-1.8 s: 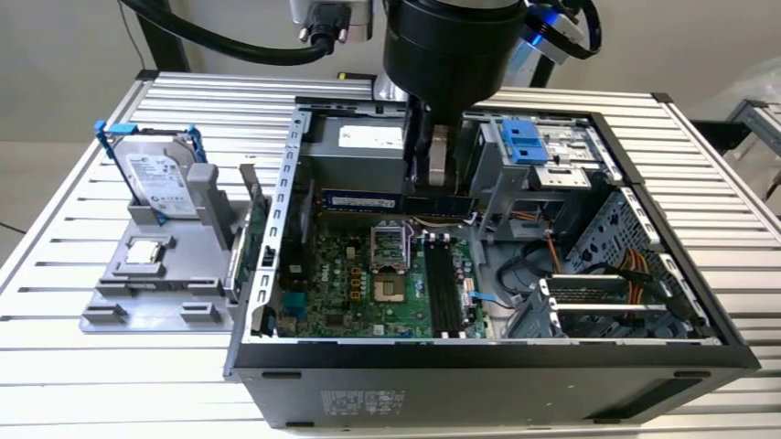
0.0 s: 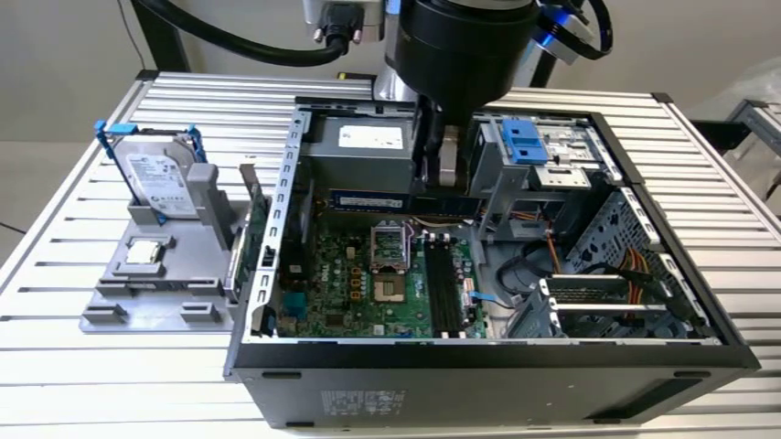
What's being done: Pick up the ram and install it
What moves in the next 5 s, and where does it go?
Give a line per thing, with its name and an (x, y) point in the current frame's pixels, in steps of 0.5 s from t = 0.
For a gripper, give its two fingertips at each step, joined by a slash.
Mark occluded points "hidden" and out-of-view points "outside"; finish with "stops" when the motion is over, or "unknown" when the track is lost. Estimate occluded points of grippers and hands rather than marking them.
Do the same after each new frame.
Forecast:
blue RAM stick: (404, 204) (407, 204) (409, 204) (412, 204) (416, 204) (420, 204) (423, 204) (427, 204) (435, 204) (444, 204) (452, 204)
gripper: (420, 203)/(420, 203) (422, 203)/(422, 203) (424, 203)/(424, 203) (426, 203)/(426, 203) (430, 203)/(430, 203) (435, 203)/(435, 203) (437, 203)/(437, 203) (440, 203)/(440, 203) (444, 203)/(444, 203) (451, 203)/(451, 203) (461, 203)/(461, 203)

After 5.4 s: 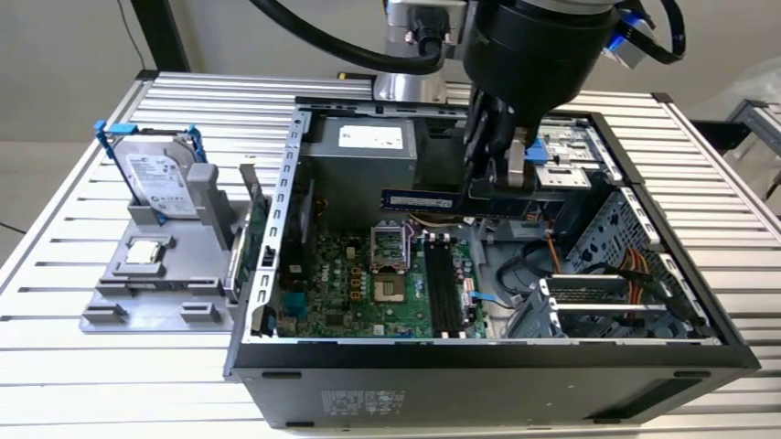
blue RAM stick: (459, 204) (468, 204) (476, 204) (484, 203) (487, 203) (487, 201) (483, 196) (480, 189) (477, 183) (475, 178) (473, 174)
gripper: (469, 203)/(469, 203) (478, 203)/(478, 203) (486, 203)/(486, 203) (493, 203)/(493, 203) (496, 203)/(496, 203) (496, 202)/(496, 202) (493, 195)/(493, 195) (491, 188)/(491, 188) (489, 183)/(489, 183) (488, 178)/(488, 178) (486, 175)/(486, 175)

